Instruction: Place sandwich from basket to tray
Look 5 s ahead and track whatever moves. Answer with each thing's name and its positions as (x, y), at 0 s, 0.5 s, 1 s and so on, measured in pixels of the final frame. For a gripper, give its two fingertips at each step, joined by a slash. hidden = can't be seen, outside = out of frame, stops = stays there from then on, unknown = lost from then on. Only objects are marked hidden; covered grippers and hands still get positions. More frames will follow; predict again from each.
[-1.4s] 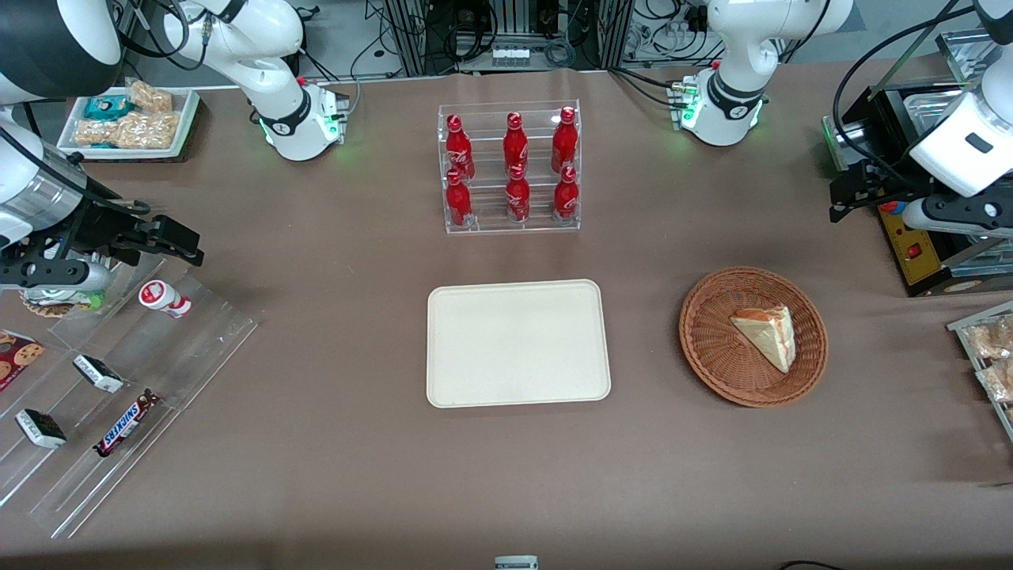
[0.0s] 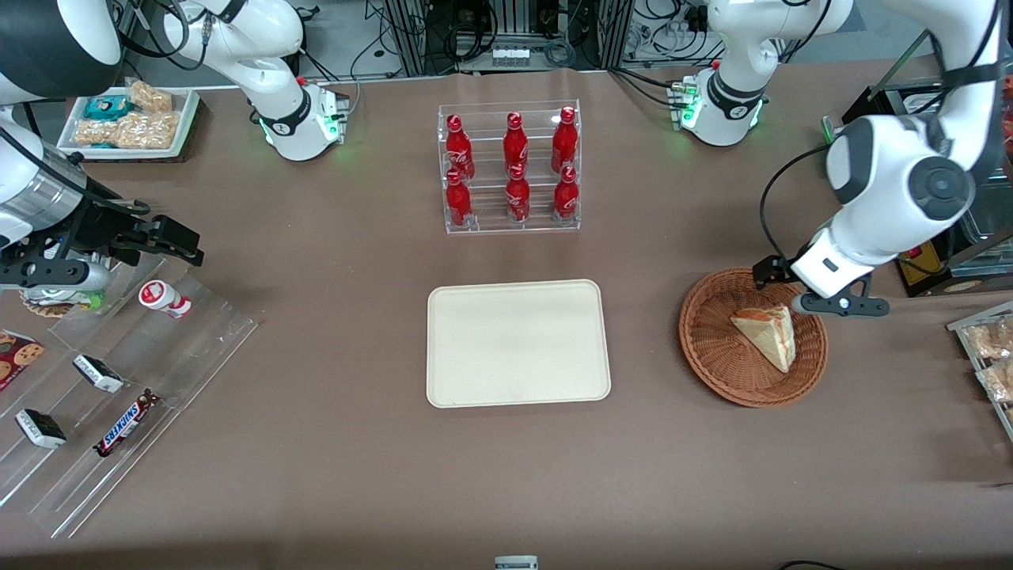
triangular sandwich: (768, 336) (768, 336) (768, 336) (766, 335) (718, 342) (602, 354) (534, 353) (522, 350) stops
gripper: (759, 286)/(809, 290) (771, 315)/(812, 302) (771, 333)/(794, 302) (771, 335)/(780, 322) (725, 335)/(731, 330) (592, 342)/(599, 340) (527, 334)/(534, 334) (515, 337)/(532, 334) (519, 339)/(566, 328) (651, 338)/(705, 320) (770, 309)/(828, 295)

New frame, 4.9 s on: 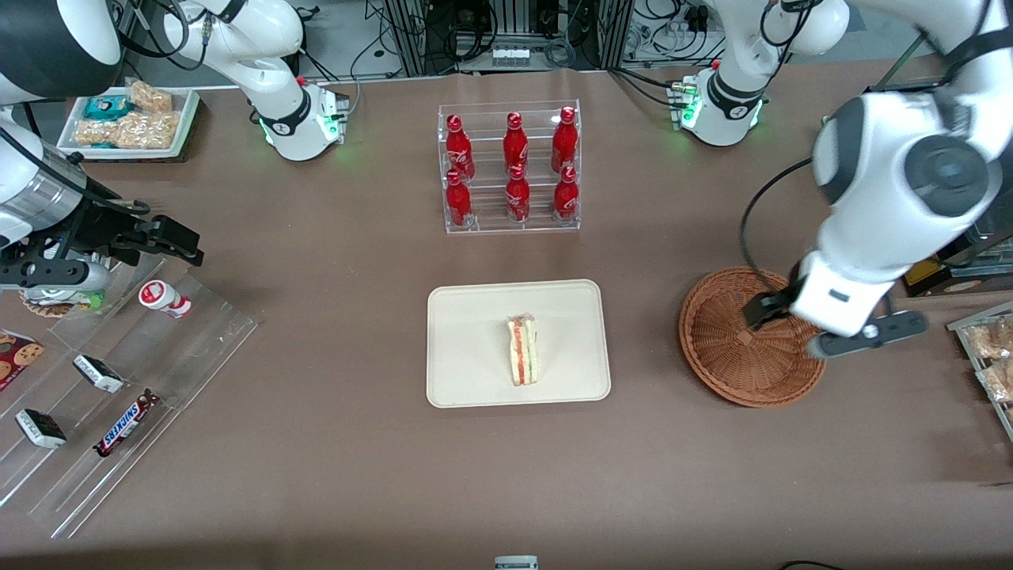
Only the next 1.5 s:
gripper: (754, 325)/(810, 310) (793, 256)/(853, 245) (807, 251)/(866, 239) (811, 249)/(870, 238)

